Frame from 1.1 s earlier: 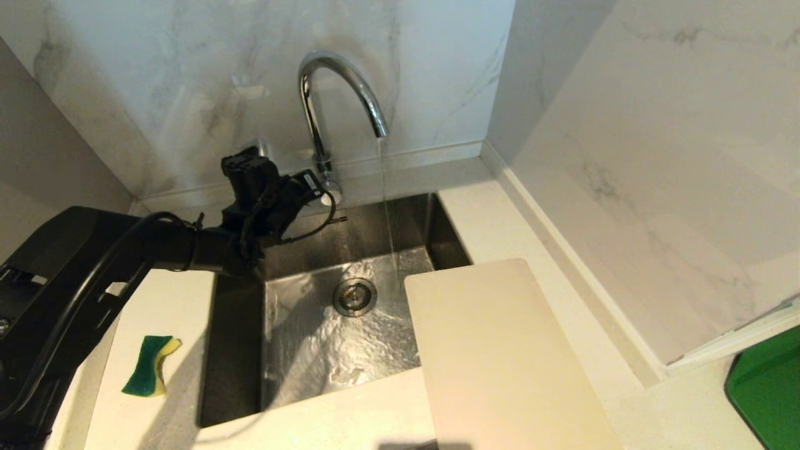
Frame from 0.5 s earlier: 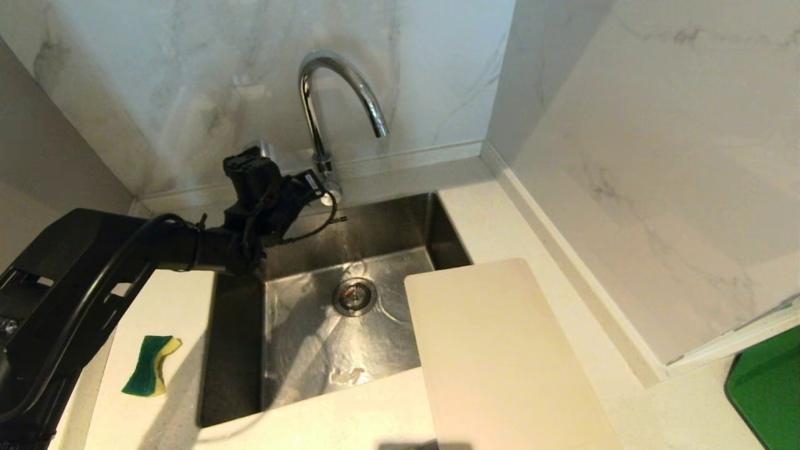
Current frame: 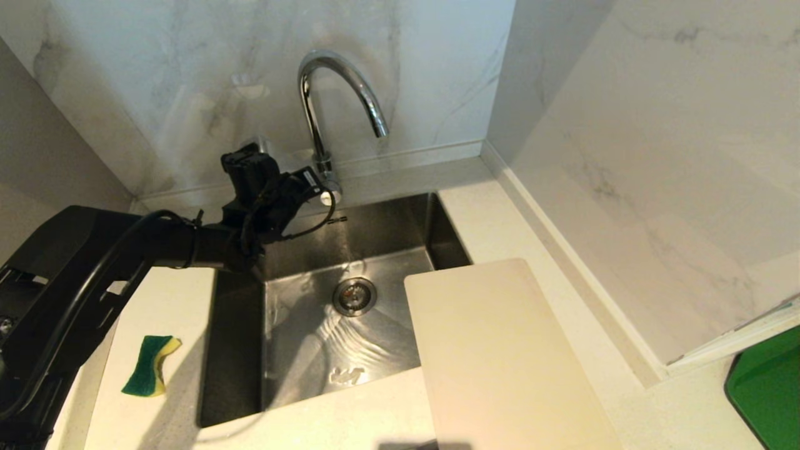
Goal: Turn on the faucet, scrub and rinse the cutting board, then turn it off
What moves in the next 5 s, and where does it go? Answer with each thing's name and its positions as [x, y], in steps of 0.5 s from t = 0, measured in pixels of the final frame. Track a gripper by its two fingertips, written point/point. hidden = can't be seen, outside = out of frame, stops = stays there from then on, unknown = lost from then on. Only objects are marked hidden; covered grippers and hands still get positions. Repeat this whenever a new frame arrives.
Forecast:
robot's left gripper: [299, 173]/[300, 173] [311, 159]/[312, 159] [302, 138]/[303, 138] [254, 120]/[255, 120] [199, 113]/[200, 113] [146, 117]/[147, 116] [102, 107]/[103, 107] [51, 80]/[53, 80] outside outside outside

